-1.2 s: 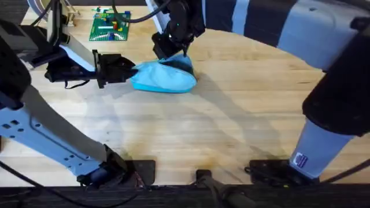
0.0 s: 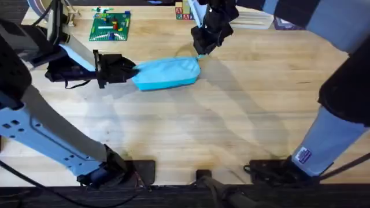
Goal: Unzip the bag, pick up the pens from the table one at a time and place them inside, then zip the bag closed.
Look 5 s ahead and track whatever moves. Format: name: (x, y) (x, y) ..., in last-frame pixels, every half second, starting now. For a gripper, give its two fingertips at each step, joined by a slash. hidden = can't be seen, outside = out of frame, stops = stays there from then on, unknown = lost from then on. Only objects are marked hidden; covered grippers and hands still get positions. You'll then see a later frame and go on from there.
robot's left gripper: (137, 68)/(137, 68) (139, 68)/(139, 68) (136, 68)/(136, 68) (136, 68)/(136, 68) (136, 68)/(136, 68) (136, 68)/(136, 68) (136, 68)/(136, 68) (136, 68)/(136, 68) (133, 59)/(139, 78) (132, 57)/(139, 78) (112, 46)/(123, 62)
robot's right gripper: (208, 50)/(208, 50) (222, 54)/(222, 54) (251, 52)/(251, 52) (251, 46)/(251, 46) (253, 23)/(253, 23) (279, 22)/(285, 21) (266, 48)/(310, 42) (258, 65)/(295, 62) (254, 70)/(289, 66) stops

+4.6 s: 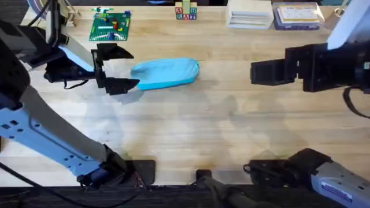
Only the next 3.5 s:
robot's left gripper: (132, 56)/(138, 77) (108, 46)/(119, 61) (107, 45)/(119, 61) (104, 42)/(113, 57) (113, 43)/(119, 55) (122, 43)/(134, 53) (114, 43)/(130, 51) (111, 62)/(134, 71)

